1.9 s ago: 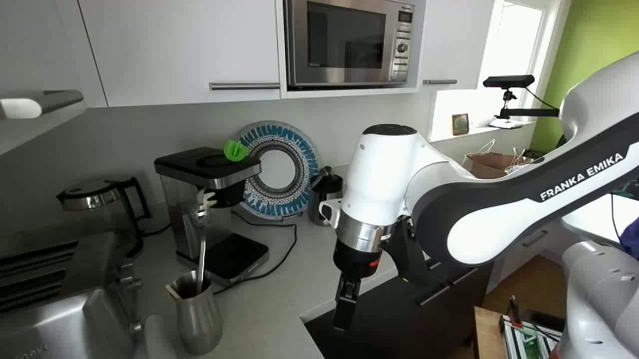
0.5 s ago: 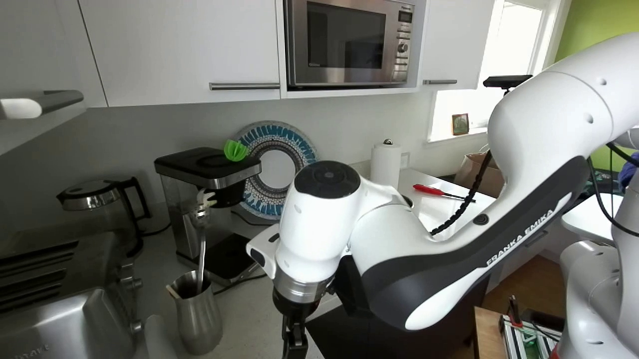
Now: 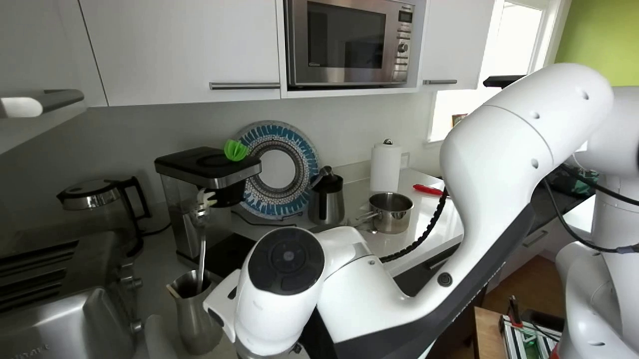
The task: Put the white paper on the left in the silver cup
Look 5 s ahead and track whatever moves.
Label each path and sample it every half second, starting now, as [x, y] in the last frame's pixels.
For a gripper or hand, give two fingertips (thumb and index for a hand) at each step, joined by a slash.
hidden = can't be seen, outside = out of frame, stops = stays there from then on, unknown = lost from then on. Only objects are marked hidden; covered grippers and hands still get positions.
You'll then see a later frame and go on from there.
gripper: [254, 337]/outside [227, 358]/outside outside outside outside outside outside [163, 339]/[163, 341] [152, 314]/[152, 316] [117, 318]/[116, 321] [83, 355]/[82, 358]

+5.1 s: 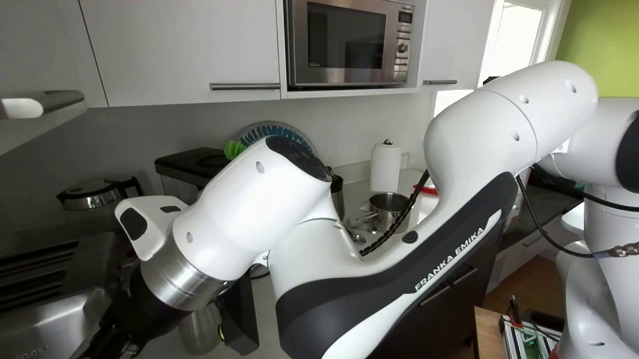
white paper roll: hidden hidden hidden hidden hidden [166, 337] [171, 332] [191, 339] [213, 336] [222, 242] [233, 196]
gripper: outside outside outside outside outside [167, 305]/[166, 308] [186, 282]/[185, 284] [206, 300]/[205, 302] [220, 298]/[219, 299] [239, 191]/[238, 192] [248, 155]/[247, 155]

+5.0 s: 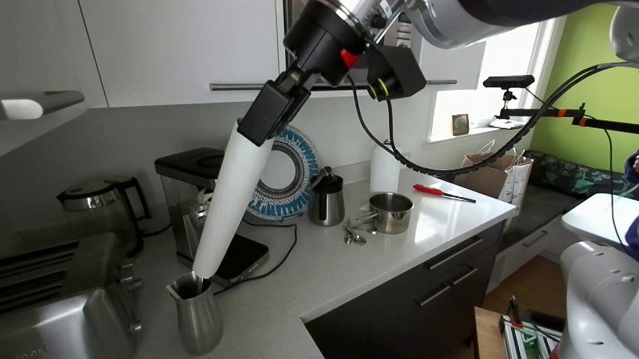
white paper roll: [233, 196] [246, 169] [243, 170] [231, 187] [219, 203] [205, 219] [205, 235] [215, 248] [211, 245] stops
human hand: outside outside outside outside [618, 209]/[610, 217] [612, 219]/[605, 227] [602, 225]/[597, 234] [592, 222]/[586, 230] [595, 207]/[591, 215] outside outside
gripper: [248, 155]/[247, 155] [267, 122]/[266, 122] [269, 124]/[268, 124] [255, 129]/[254, 129] [237, 162]/[236, 162] [222, 179]/[220, 179] [221, 197]/[219, 197] [234, 209]/[227, 210] [247, 186]/[222, 185] [240, 136]/[206, 126] [227, 126]/[190, 107]

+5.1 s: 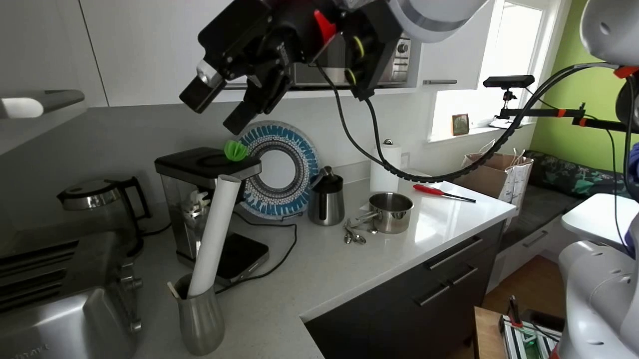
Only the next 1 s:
gripper: [229, 129]/[193, 108] [237, 138]/[205, 118] [340, 181]/[329, 187]

